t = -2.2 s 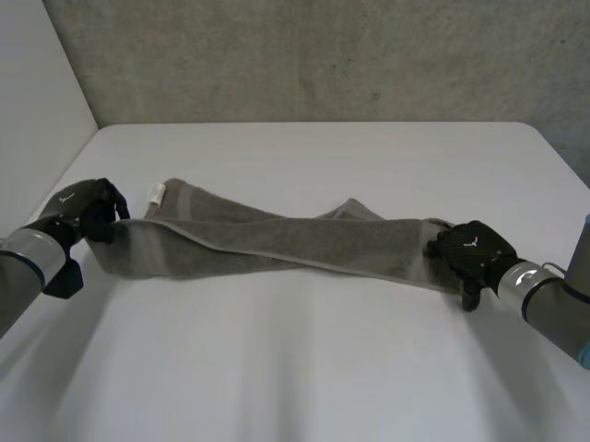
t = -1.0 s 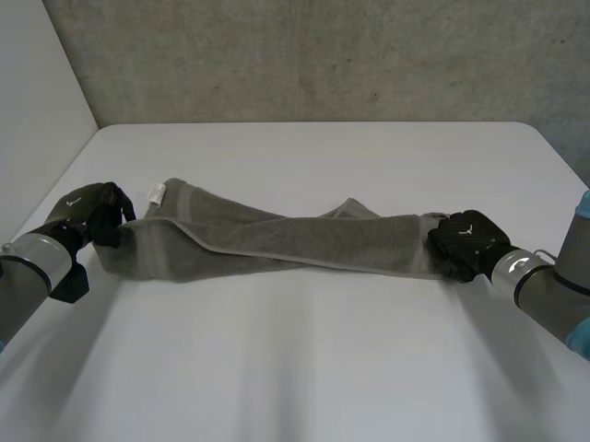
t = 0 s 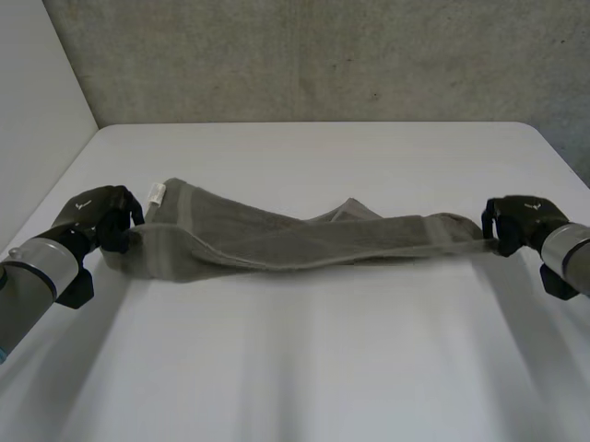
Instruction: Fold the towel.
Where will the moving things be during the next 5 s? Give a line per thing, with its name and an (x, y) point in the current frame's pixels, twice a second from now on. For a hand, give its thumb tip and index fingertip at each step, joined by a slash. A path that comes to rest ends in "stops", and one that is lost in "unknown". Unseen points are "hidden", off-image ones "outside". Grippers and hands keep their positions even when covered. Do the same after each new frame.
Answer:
grey towel: (279, 239) (280, 244) (281, 247) (281, 247) (281, 246) (279, 243) (277, 239) (304, 197) (288, 177) (281, 127) (320, 217)
left black-gloved robot hand: (127, 246)/(141, 227) (130, 247)/(143, 231) (132, 248)/(144, 233) (132, 248)/(144, 233) (132, 248)/(144, 233) (131, 239)/(141, 226) (130, 230)/(139, 218) (72, 96)/(85, 80) (124, 114)/(132, 100) (135, 107)/(143, 91) (135, 215)/(145, 204)
right black-gloved robot hand: (499, 250)/(488, 238) (485, 274)/(468, 243) (476, 286)/(453, 244) (473, 279)/(448, 239) (470, 271)/(448, 234) (469, 238)/(453, 212) (467, 204)/(458, 191) (554, 82)/(543, 69) (487, 142)/(472, 129) (477, 143)/(462, 128) (519, 226)/(502, 212)

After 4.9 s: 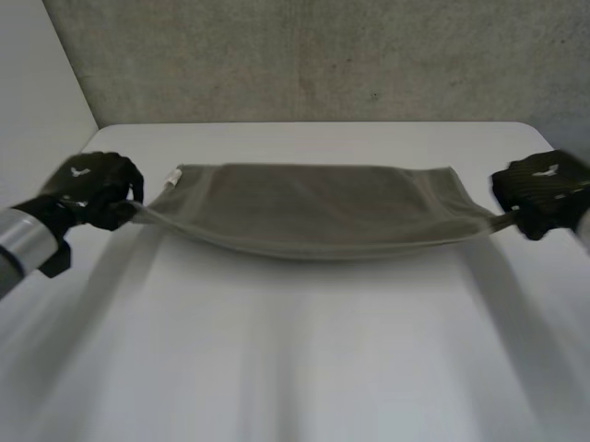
grey towel: (319, 210) (326, 247) (326, 240) (326, 234) (326, 230) (326, 230) (346, 233) (367, 238) (344, 239) (321, 240) (316, 239)
left black-gloved robot hand: (130, 213)/(139, 202) (155, 227)/(166, 215) (160, 226)/(172, 198) (165, 225)/(178, 181) (164, 232)/(175, 179) (157, 246)/(164, 195) (150, 241)/(154, 185) (159, 233)/(163, 181) (203, 259)/(212, 222) (247, 285)/(261, 264) (229, 278)/(244, 259)
right black-gloved robot hand: (523, 224)/(506, 210) (503, 233)/(487, 221) (495, 228)/(480, 197) (487, 222)/(474, 174) (492, 242)/(476, 183) (506, 272)/(486, 225) (537, 252)/(522, 226) (561, 243)/(545, 215) (495, 271)/(473, 223) (429, 298)/(400, 230) (411, 297)/(383, 227)

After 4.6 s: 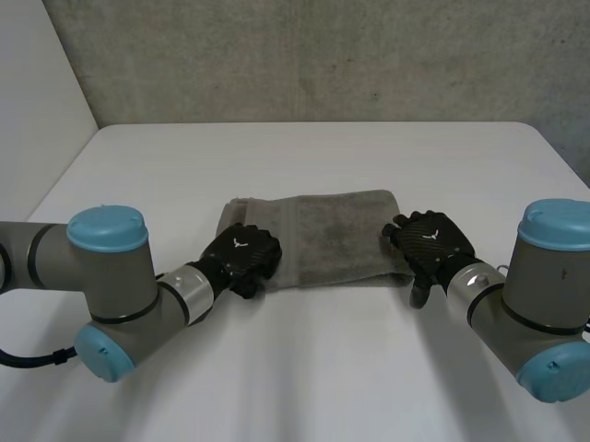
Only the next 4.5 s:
grey towel: (316, 240) (316, 239) (319, 244) (325, 252) (331, 261) (335, 266) (337, 268) (333, 269) (323, 270) (315, 271)
left black-gloved robot hand: (255, 290)/(271, 273) (222, 275)/(237, 255) (211, 259)/(224, 229) (213, 242)/(225, 196) (216, 225)/(226, 163) (250, 241)/(262, 176) (307, 279)/(323, 219) (303, 271)/(318, 208) (258, 231)/(268, 161) (223, 200)/(229, 123)
right black-gloved robot hand: (416, 304)/(385, 232) (410, 295)/(382, 225) (384, 291)/(358, 231) (345, 290)/(320, 243) (305, 290)/(282, 256) (325, 289)/(305, 249) (383, 289)/(368, 228) (411, 263)/(400, 189) (418, 220)/(412, 138) (423, 185)/(422, 97)

